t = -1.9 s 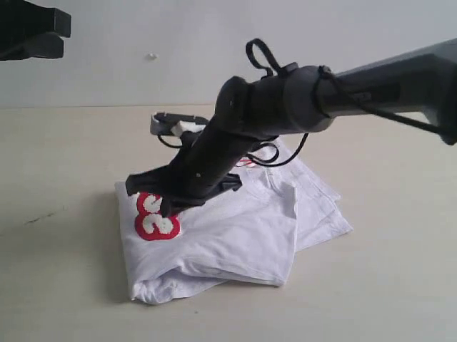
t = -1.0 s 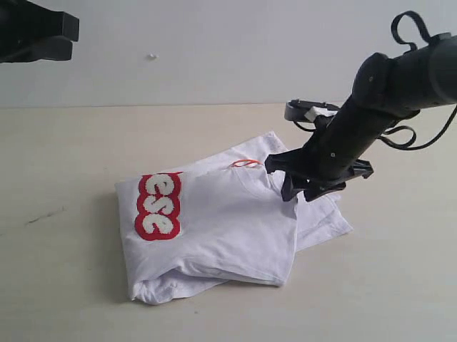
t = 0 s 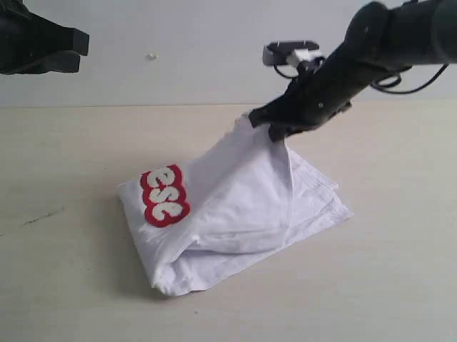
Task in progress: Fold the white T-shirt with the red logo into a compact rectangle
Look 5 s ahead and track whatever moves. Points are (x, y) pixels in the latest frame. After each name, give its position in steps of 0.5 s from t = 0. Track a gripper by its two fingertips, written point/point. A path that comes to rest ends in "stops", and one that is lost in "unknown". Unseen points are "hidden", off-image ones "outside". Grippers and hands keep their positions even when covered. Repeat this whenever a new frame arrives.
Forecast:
white T-shirt with red logo: (228, 209) (314, 161) (313, 163) (290, 185) (210, 241) (208, 239) (208, 239) (198, 241) (207, 225) (221, 198) (230, 199)
robot's left gripper: (78, 64)/(79, 64) (78, 64)/(79, 64) (78, 64)/(79, 64) (65, 44)/(66, 44) (53, 36)/(53, 36) (111, 175)/(112, 175) (136, 220)/(136, 221) (136, 219)/(136, 219) (161, 320)/(161, 321) (170, 311)/(170, 312) (164, 283)/(165, 284)
robot's right gripper: (273, 144)/(277, 144) (356, 95)/(365, 85) (342, 108)/(348, 104) (284, 188)/(284, 188) (174, 242)/(178, 240) (291, 143)/(308, 140) (272, 211)/(298, 209) (268, 216)/(274, 215) (243, 142)/(247, 141) (232, 78)/(236, 77) (249, 92)/(252, 91)

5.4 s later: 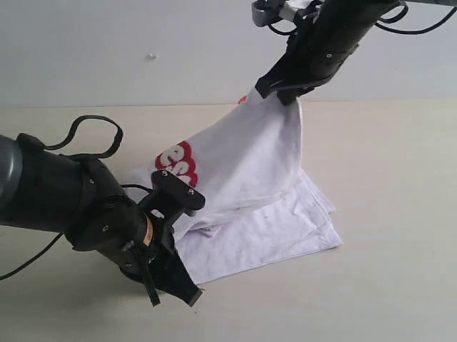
white T-shirt with red logo: (239, 197) (238, 211) (237, 214) (232, 213) stops
robot's left gripper: (167, 278)/(167, 278) (166, 277)/(166, 277) (160, 275)/(160, 276) (140, 221)/(141, 221) (130, 179)/(131, 180) (108, 146)/(109, 147) (3, 65)/(3, 65) outside stops
robot's right gripper: (285, 98)/(288, 96) (317, 147)/(321, 145) (293, 150)/(321, 137) (273, 188)/(293, 182) (262, 246)/(262, 246) (254, 168)/(255, 168) (326, 81)/(326, 81) (420, 83)/(420, 83) outside outside outside

